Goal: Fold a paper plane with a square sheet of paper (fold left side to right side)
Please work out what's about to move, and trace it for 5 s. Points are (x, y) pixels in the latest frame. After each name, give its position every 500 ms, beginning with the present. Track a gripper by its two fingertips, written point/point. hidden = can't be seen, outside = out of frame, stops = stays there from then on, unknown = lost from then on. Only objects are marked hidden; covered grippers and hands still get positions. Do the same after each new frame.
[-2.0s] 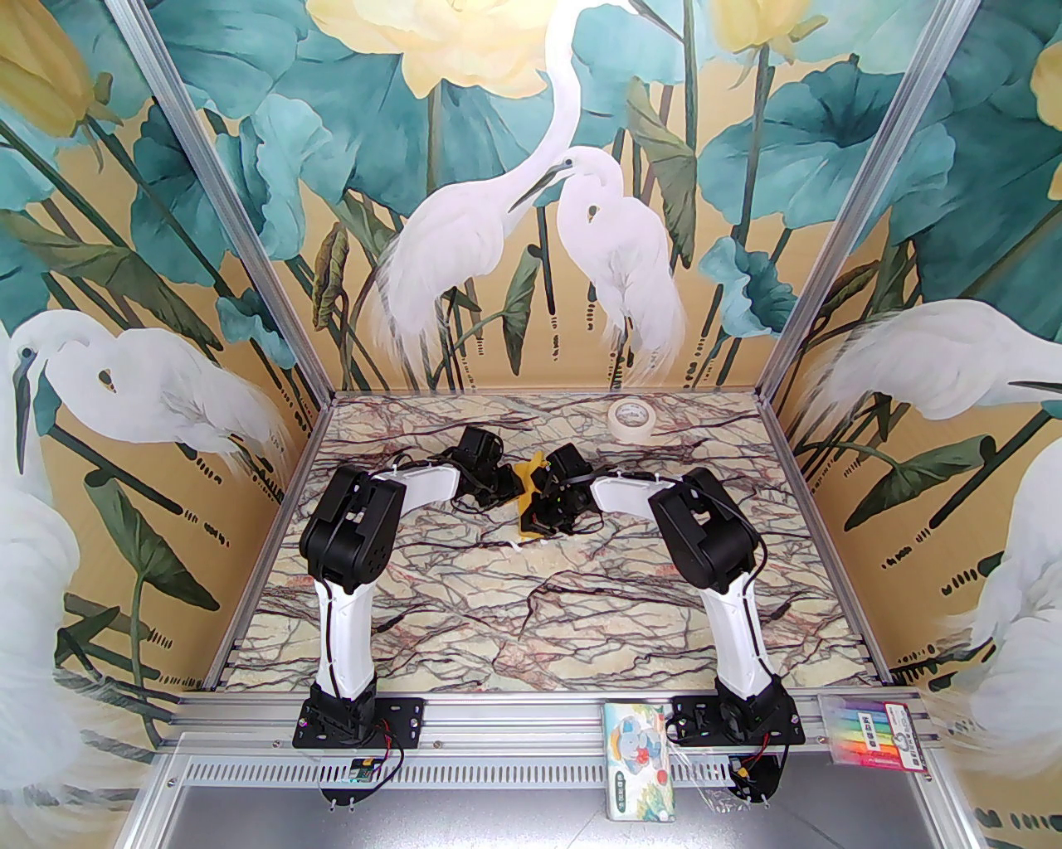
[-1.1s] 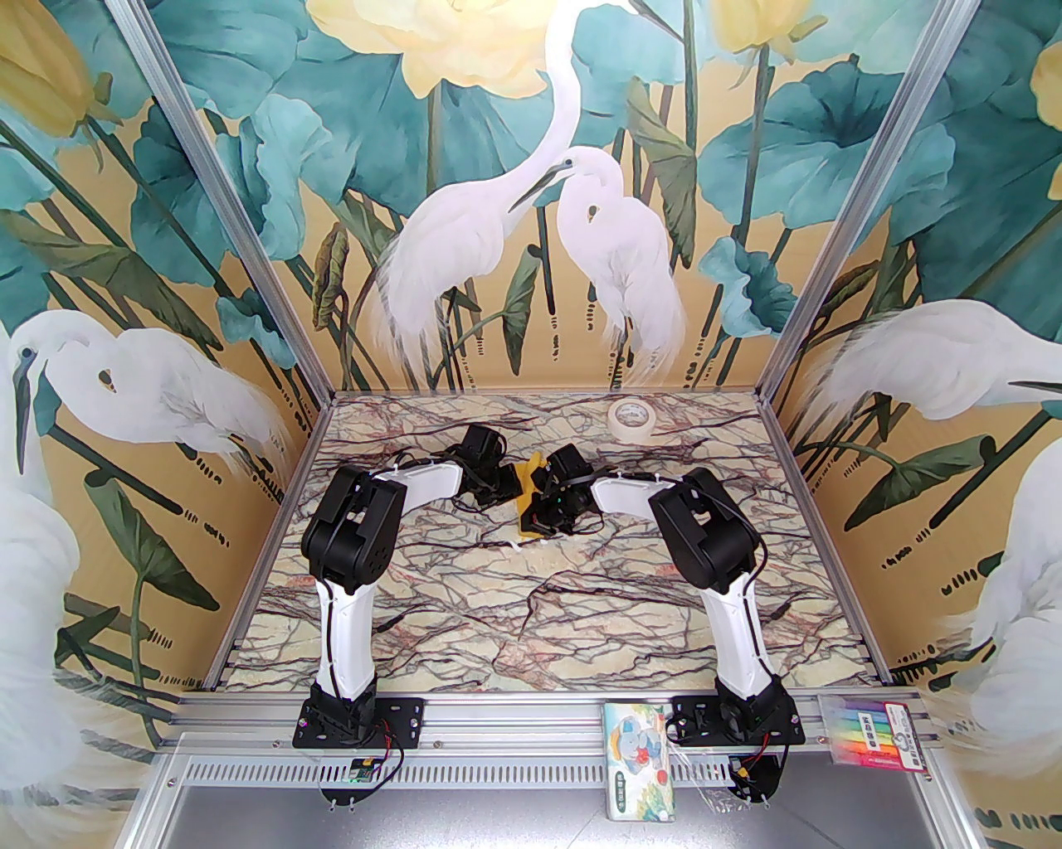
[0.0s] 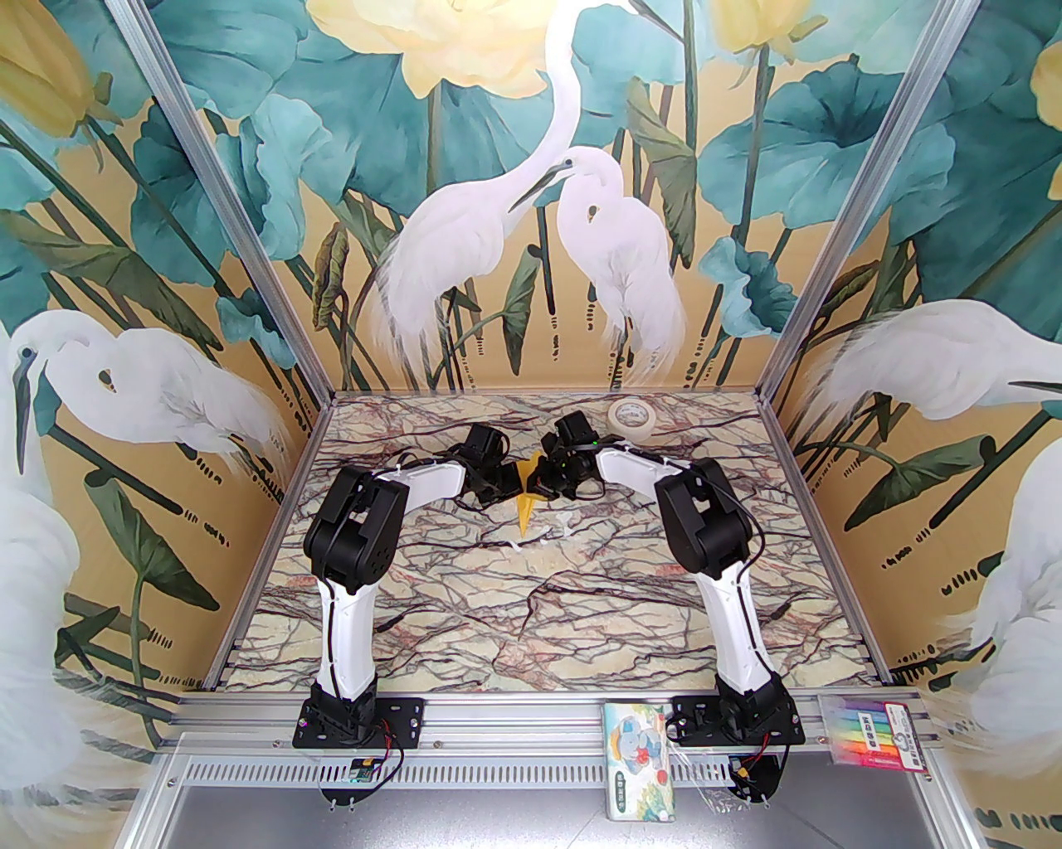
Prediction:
right gripper: (526, 491)/(543, 444) (524, 502)/(540, 454) (526, 506)/(541, 458) (528, 491)/(539, 461) (531, 476)/(536, 466) (531, 479)/(535, 471) (532, 481)/(535, 473) (533, 482)/(536, 474) (534, 480)/(537, 471) (537, 473)/(540, 464) (539, 469)/(542, 461)

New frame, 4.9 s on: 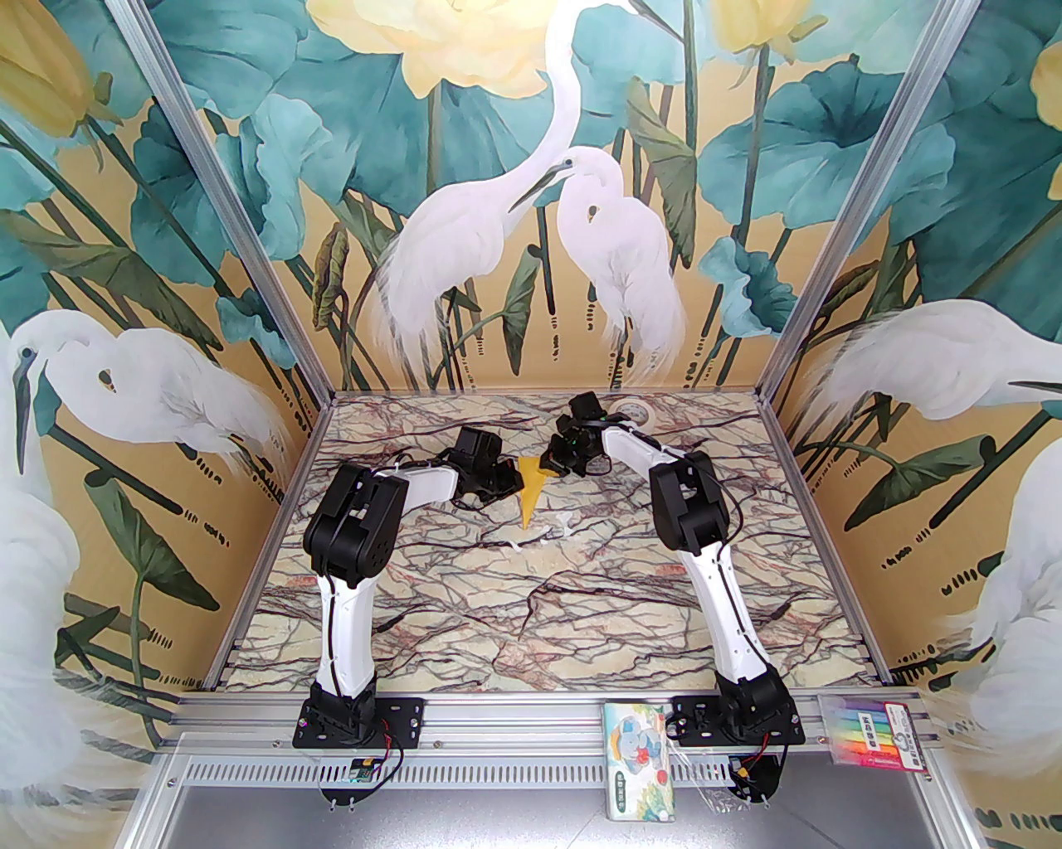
left gripper: (524, 486)/(521, 491) (526, 485)/(523, 490) (524, 484)/(521, 489) (531, 493)/(527, 498) (538, 502)/(535, 507) (533, 510)/(529, 515) (527, 520)/(524, 525) (522, 530)/(519, 535) (525, 526)/(521, 531) (529, 517)/(526, 522) (530, 514)/(527, 519)

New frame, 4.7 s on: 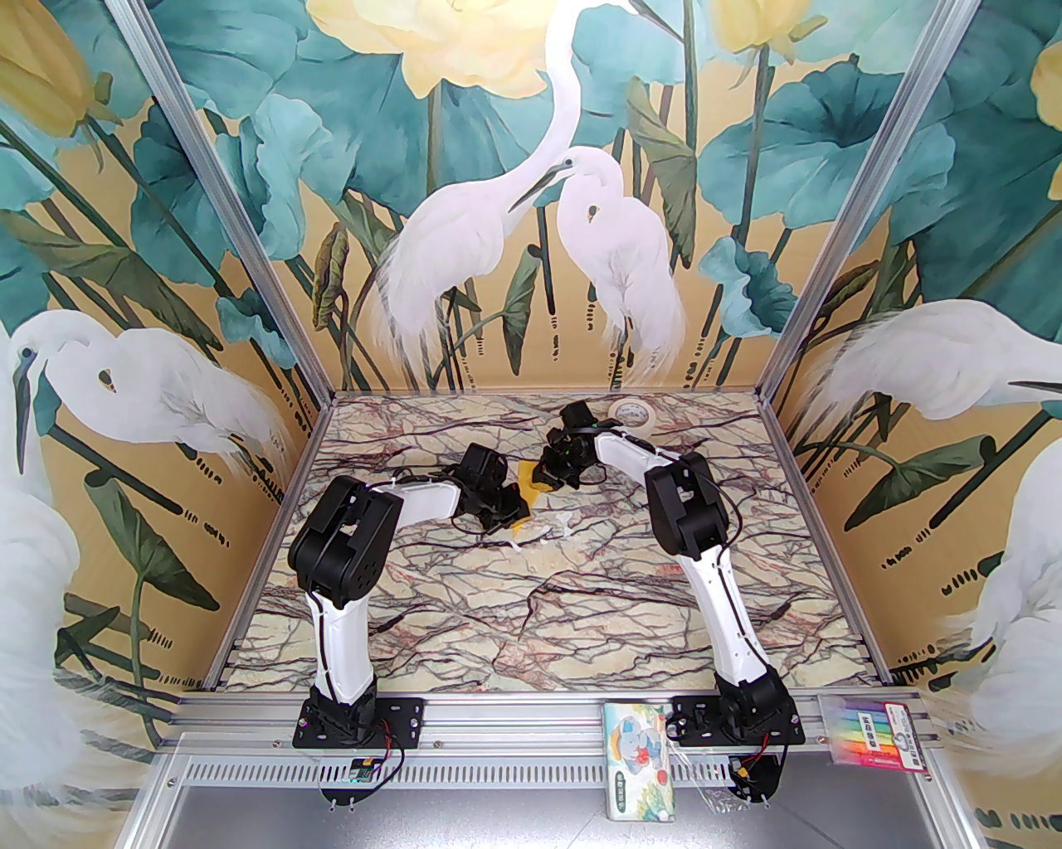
yellow paper plane: (529, 487) (540, 480) (551, 473) stops
left gripper: (531, 514)/(528, 519) (530, 514)/(527, 519) (529, 514)/(526, 519) (538, 488)/(535, 493) (547, 476)/(544, 481) (556, 481)/(553, 486) (556, 481)/(553, 486) (556, 481)/(553, 486) (556, 480)/(551, 486) (556, 476)/(540, 490) (532, 477)/(508, 499)
right gripper: (531, 483)/(534, 474) (547, 472)/(550, 464) (563, 461)/(566, 454) (569, 462)/(572, 454) (573, 463)/(576, 454) (574, 462)/(577, 454) (582, 458)/(586, 450) (589, 454)/(592, 447) (598, 454)/(598, 445) (611, 464)/(598, 447) (590, 470)/(563, 453)

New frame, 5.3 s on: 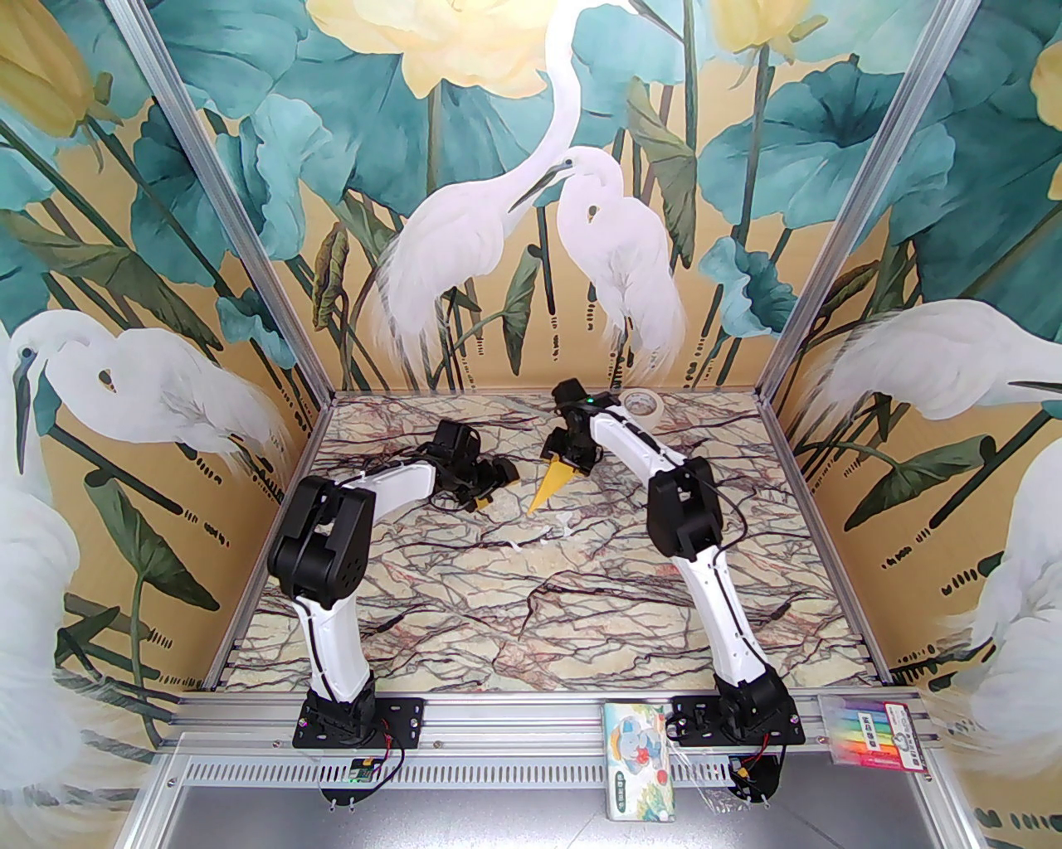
yellow paper plane: (558, 474) (559, 474) (561, 478) (566, 479) (570, 479) (575, 479) (577, 479) (577, 479) (578, 480) (579, 481) (559, 478)
left gripper: (518, 478)/(489, 504) (519, 478)/(491, 502) (534, 473)/(504, 494) (544, 469)/(514, 486) (557, 476)/(535, 490) (569, 482)/(556, 494) (578, 487)/(570, 497) (585, 490)/(578, 502) (585, 491)/(578, 502) (584, 492)/(576, 502) (566, 490)/(557, 498)
right gripper: (577, 474)/(543, 456) (579, 481)/(551, 468) (574, 484)/(558, 474) (573, 487)/(569, 478) (580, 487)/(578, 478) (587, 487)/(586, 479) (591, 487)/(591, 479) (591, 487)/(591, 479) (591, 487)/(591, 479) (591, 487)/(591, 479) (604, 487)/(595, 473)

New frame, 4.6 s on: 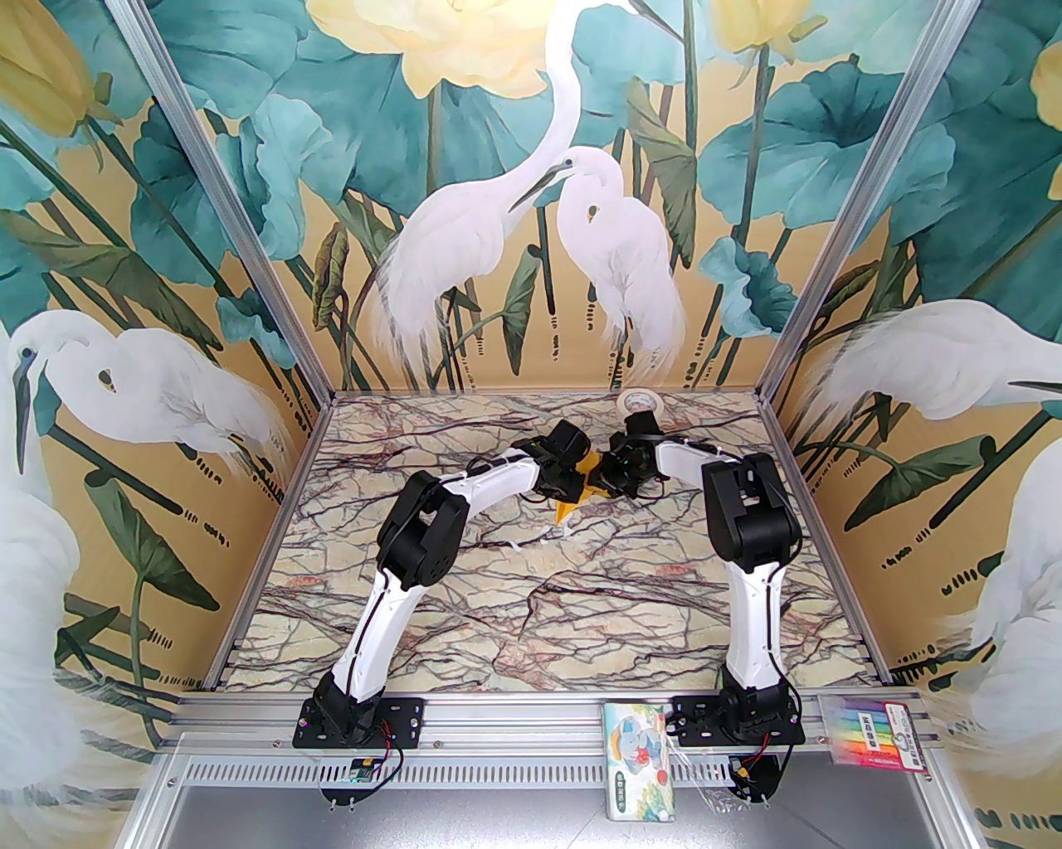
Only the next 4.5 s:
yellow paper plane: (579, 481) (554, 477) (529, 474) (506, 471) (510, 468) (503, 472) stops
left gripper: (584, 493)/(576, 502) (561, 489)/(552, 497) (538, 486)/(528, 491) (516, 483)/(506, 486) (520, 483)/(496, 486) (522, 480)/(477, 483) (458, 453)/(397, 431) (435, 462)/(372, 434) (428, 482)/(365, 454) (423, 494)/(360, 466)
right gripper: (591, 487)/(591, 479) (607, 487)/(596, 471) (624, 486)/(601, 463) (639, 486)/(606, 456) (642, 489)/(603, 453) (643, 488)/(604, 453) (702, 429)/(645, 458) (721, 431)/(662, 470) (727, 451)/(670, 483) (730, 463)/(675, 491)

